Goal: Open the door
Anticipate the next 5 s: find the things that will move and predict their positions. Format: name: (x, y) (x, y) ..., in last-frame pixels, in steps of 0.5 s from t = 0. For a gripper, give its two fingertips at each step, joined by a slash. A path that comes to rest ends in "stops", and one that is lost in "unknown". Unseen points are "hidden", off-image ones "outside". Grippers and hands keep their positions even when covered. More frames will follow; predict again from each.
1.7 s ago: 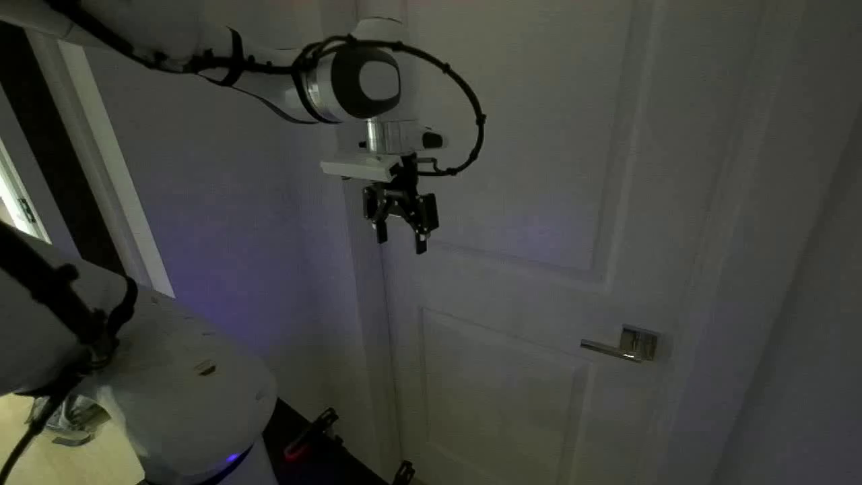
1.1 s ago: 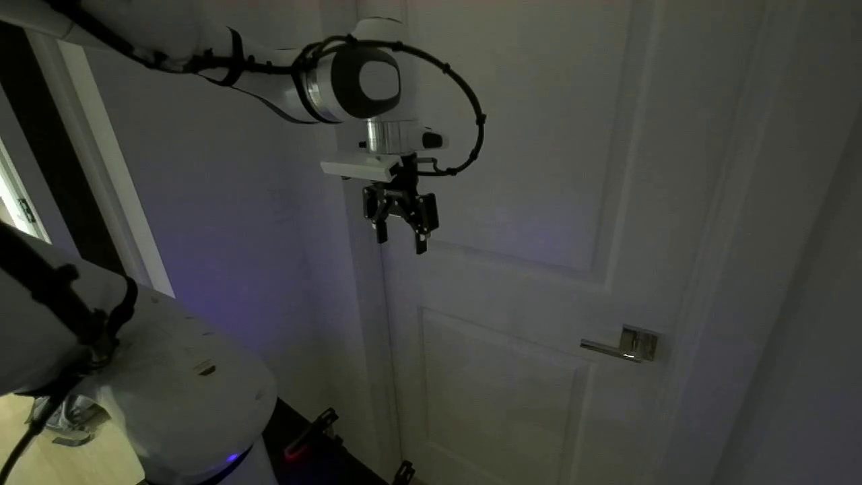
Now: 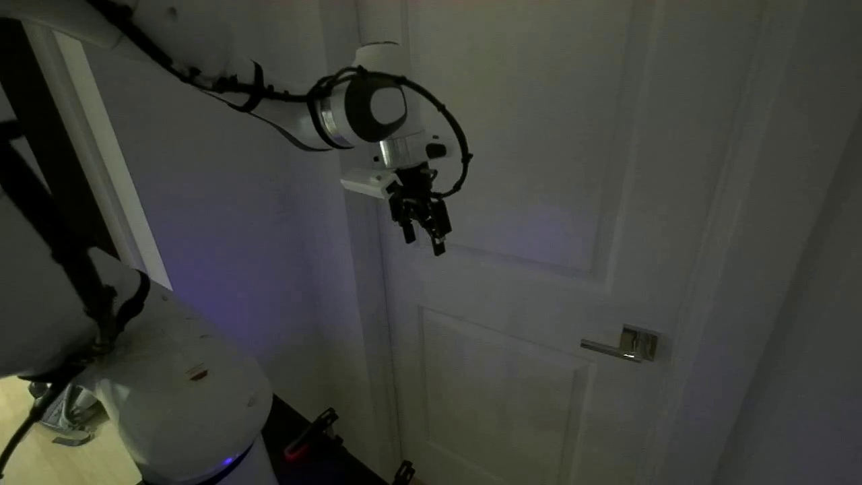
gripper: (440, 252)/(412, 242) (482, 275)/(461, 261) (520, 293)/(503, 271) (546, 309)/(529, 283) (570, 316)/(554, 287) (579, 323)/(564, 294) (586, 339)/(571, 310) (601, 355)/(585, 325) (595, 374)/(581, 344) stops

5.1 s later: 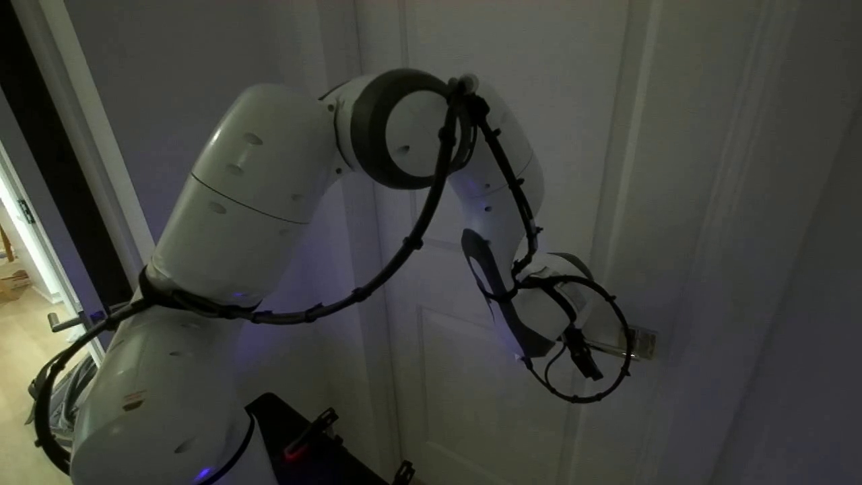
gripper: (597, 376)/(583, 346) (596, 368)/(585, 338) (615, 350)/(603, 321) (630, 358)/(625, 344) (624, 388)/(617, 361) (620, 387)/(613, 358) (616, 370)/(607, 343) (605, 332)/(595, 308) (610, 355)/(598, 326) (602, 380)/(590, 348) (597, 370)/(589, 351)

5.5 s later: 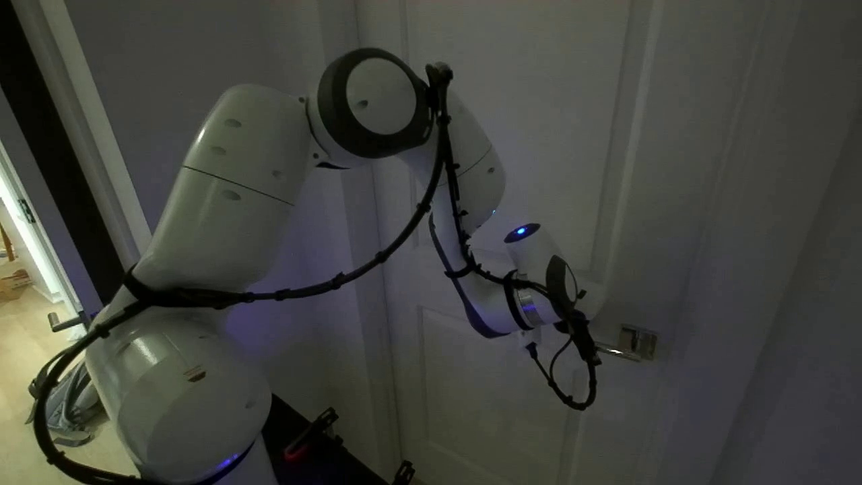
gripper: (597, 364)/(595, 358) (596, 375)/(596, 374) (607, 381)/(606, 381) (614, 385)/(614, 384) (620, 384)/(619, 383) (622, 374)/(622, 374) (622, 373)/(622, 373) (623, 373)/(623, 373) (641, 372)/(641, 372) stops

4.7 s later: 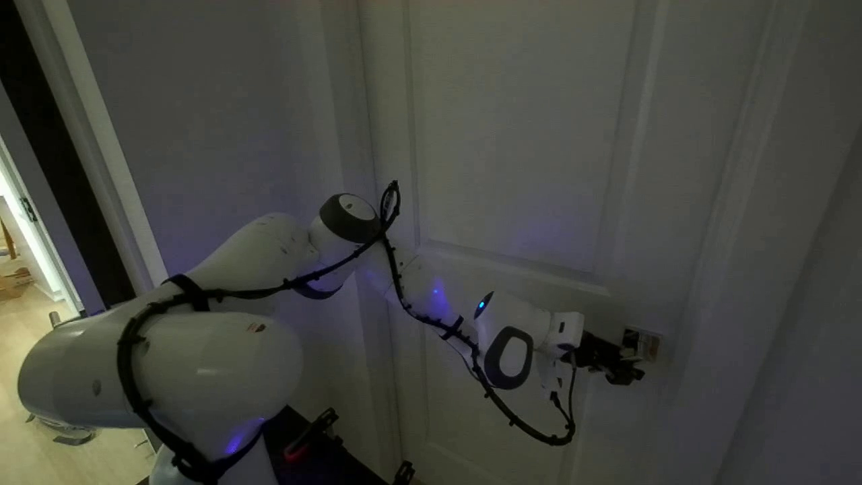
gripper: (644, 375)/(644, 374) (647, 377)/(647, 377) (649, 377)/(649, 376) (650, 376)/(650, 375) (649, 372)/(648, 371) (647, 365)/(647, 364) (646, 343)/(645, 342) (645, 338)/(645, 337) (645, 340)/(638, 328) (643, 345)/(628, 318) (631, 328)/(617, 303)

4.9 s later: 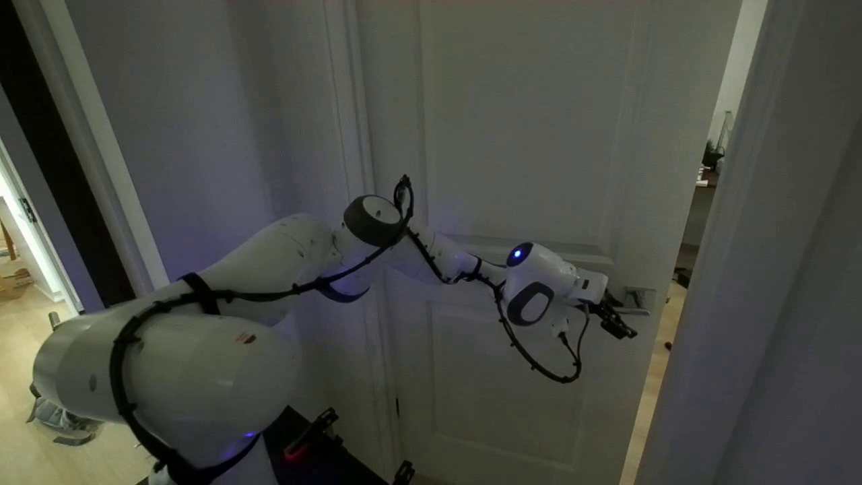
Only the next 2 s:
gripper: (635, 334)/(621, 308) (623, 315)/(610, 291) (622, 296)/(609, 274) (614, 273)/(598, 255) (609, 260)/(592, 244)

